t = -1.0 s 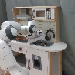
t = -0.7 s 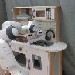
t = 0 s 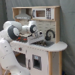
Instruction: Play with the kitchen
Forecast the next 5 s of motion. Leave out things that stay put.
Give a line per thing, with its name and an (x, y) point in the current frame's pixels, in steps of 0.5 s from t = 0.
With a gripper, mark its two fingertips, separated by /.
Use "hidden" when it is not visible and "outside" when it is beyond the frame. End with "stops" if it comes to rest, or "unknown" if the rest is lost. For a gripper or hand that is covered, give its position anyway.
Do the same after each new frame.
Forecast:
small steel pot: (41, 44) (41, 44) (41, 42) (38, 40) (36, 37) (30, 36) (25, 35) (22, 34) (22, 33) (21, 32) (20, 32)
gripper: (40, 44)/(34, 46) (37, 45)/(37, 45) (36, 43)/(36, 43) (34, 41)/(34, 41) (31, 38)/(31, 38) (25, 37)/(25, 37) (20, 36)/(20, 36) (18, 35)/(18, 35) (18, 34)/(18, 34) (17, 33)/(17, 33) (16, 33)/(16, 33)

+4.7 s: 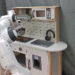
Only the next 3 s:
small steel pot: (21, 32) (19, 32) (19, 33) (18, 34) (18, 34) (19, 35) (18, 37)
gripper: (17, 33)/(17, 33) (16, 34)/(16, 34) (15, 35)/(15, 35) (14, 35)/(14, 35) (15, 34)/(15, 34) (15, 36)/(15, 36) (14, 37)/(14, 37)

